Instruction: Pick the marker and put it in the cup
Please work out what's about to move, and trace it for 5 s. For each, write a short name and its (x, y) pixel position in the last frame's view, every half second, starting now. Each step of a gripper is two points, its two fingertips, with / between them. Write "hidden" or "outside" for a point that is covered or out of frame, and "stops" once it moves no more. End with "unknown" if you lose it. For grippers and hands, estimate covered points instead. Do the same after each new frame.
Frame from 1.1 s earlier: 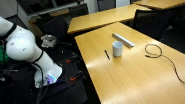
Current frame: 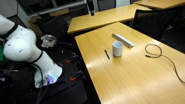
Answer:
black marker: (107, 55) (107, 55) (107, 55) (107, 55) (107, 55) (107, 55) (107, 55) (108, 55) (110, 48) (115, 40) (122, 37)
gripper: (93, 15)/(91, 11) (101, 31)/(102, 25) (102, 47)/(106, 41) (101, 48)/(106, 42) (98, 53)/(105, 48) (101, 58)/(108, 53) (105, 59)/(110, 56) (107, 57)/(109, 57) (111, 49)/(112, 48) (118, 40)/(119, 40) (126, 33)/(126, 32)

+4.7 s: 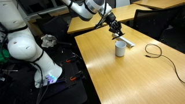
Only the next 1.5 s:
black marker: (118, 37) (125, 37) (125, 43) (121, 47)
gripper: (121, 36)/(122, 35) (128, 35)/(129, 35) (127, 42)/(127, 41) (124, 42)/(127, 39)

